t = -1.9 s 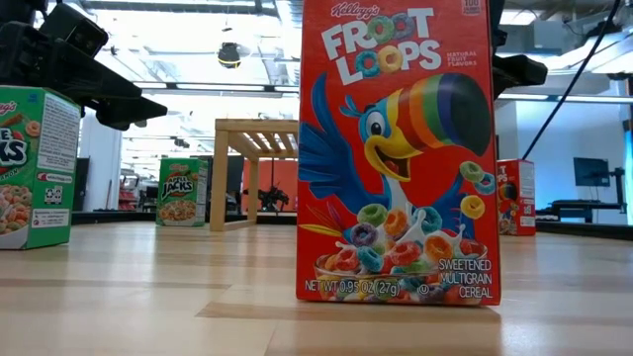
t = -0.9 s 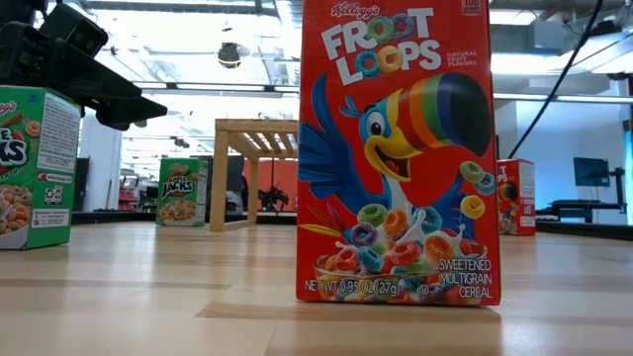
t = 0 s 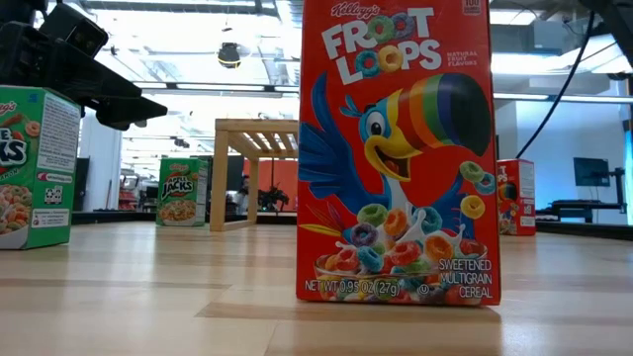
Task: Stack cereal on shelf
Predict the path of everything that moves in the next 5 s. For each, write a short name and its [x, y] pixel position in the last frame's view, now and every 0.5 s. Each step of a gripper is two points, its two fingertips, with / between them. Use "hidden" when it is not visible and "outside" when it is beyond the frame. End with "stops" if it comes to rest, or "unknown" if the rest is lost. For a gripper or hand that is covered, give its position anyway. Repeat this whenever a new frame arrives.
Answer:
robot's right gripper: [367, 62]/[365, 65] [363, 82]/[361, 84] [362, 82]/[359, 84] [359, 82]/[357, 84] [360, 82]/[358, 83] [358, 81]/[356, 82] [362, 83]/[362, 87] [363, 84]/[363, 88] [353, 78]/[354, 82] [352, 76]/[351, 80] [350, 83]/[350, 86]

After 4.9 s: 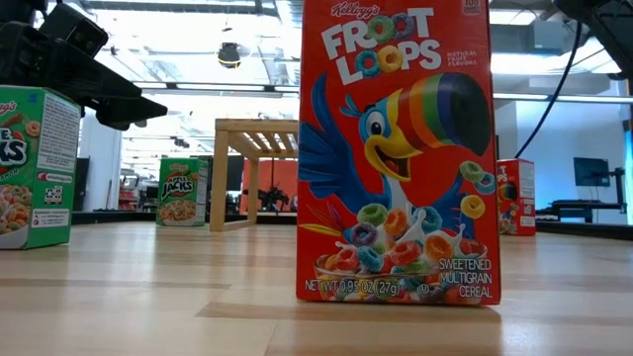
robot's right gripper: [354, 78]/[354, 82] [348, 89]/[348, 92] [345, 89]/[346, 93] [352, 67]/[354, 73] [350, 11]/[353, 29] outside/[358, 22] outside/[405, 24] [447, 20]/[440, 54] [487, 38]/[468, 73] [503, 67]/[480, 99] [507, 119]/[489, 147]

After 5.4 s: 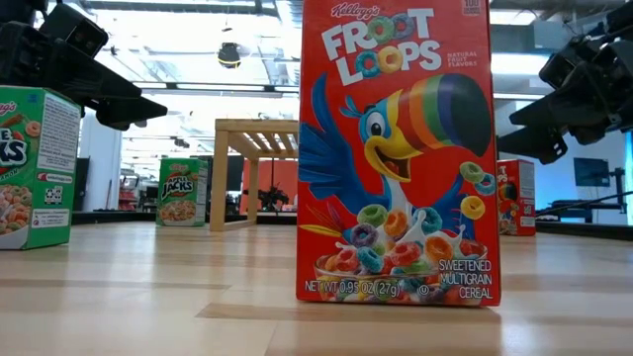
robot's left gripper: [166, 107]/[142, 94] [166, 107]/[142, 94] [167, 109]/[146, 94] [174, 86]/[162, 73] [164, 27]/[168, 31] [175, 32]/[174, 42] [185, 89]/[178, 93] [193, 127]/[181, 129] [196, 154]/[186, 155] [192, 167]/[184, 167] [188, 167]/[185, 166]

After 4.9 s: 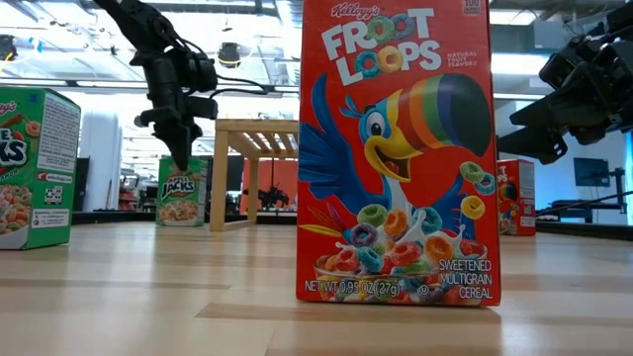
green Apple Jacks cereal box: [182, 192] [175, 158] [198, 73] [253, 42] [291, 50] hidden hidden hidden hidden hidden hidden
robot's left gripper: [189, 167]/[186, 167] [179, 138]/[177, 137] [191, 44]/[191, 41] [248, 20]/[249, 16] [305, 33]/[305, 31] [328, 50]/[329, 49] [332, 65]/[333, 63] [334, 73]/[335, 71] [334, 75]/[335, 72] [334, 74]/[336, 71] [328, 41]/[331, 37]

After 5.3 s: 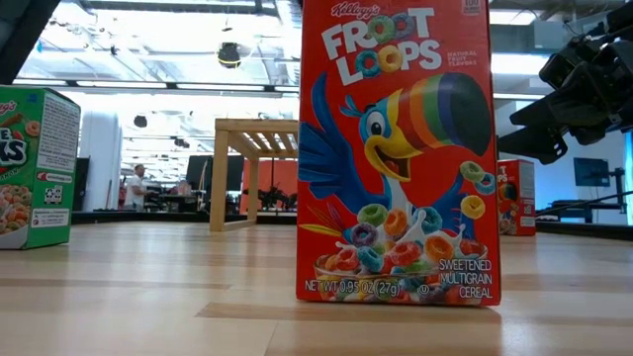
robot's left gripper: [348, 37]/[349, 33] [364, 72]/[366, 71] [351, 82]/[354, 84] [343, 87]/[346, 88] [305, 69]/[305, 67] [240, 29]/[231, 17] [272, 37]/[242, 35] [317, 51]/[282, 67] [343, 56]/[308, 80] [352, 82]/[317, 104] [361, 96]/[327, 118]

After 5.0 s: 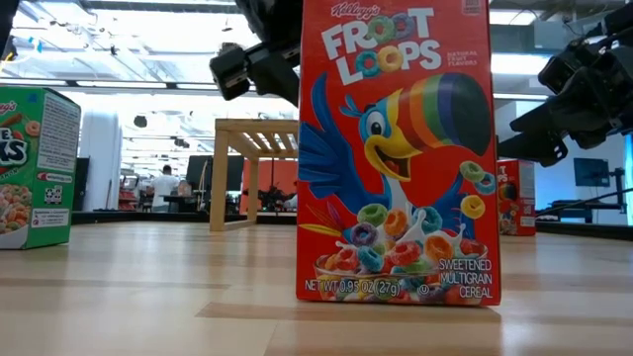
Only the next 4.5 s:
robot's left gripper: [361, 96]/[327, 118] [370, 120]/[335, 142] [353, 139]/[317, 156] [364, 129]/[328, 149] [374, 111]/[339, 134] [372, 128]/[336, 148] [354, 138]/[316, 154] [379, 111]/[343, 132] [387, 118]/[350, 140] [395, 114]/[343, 144]

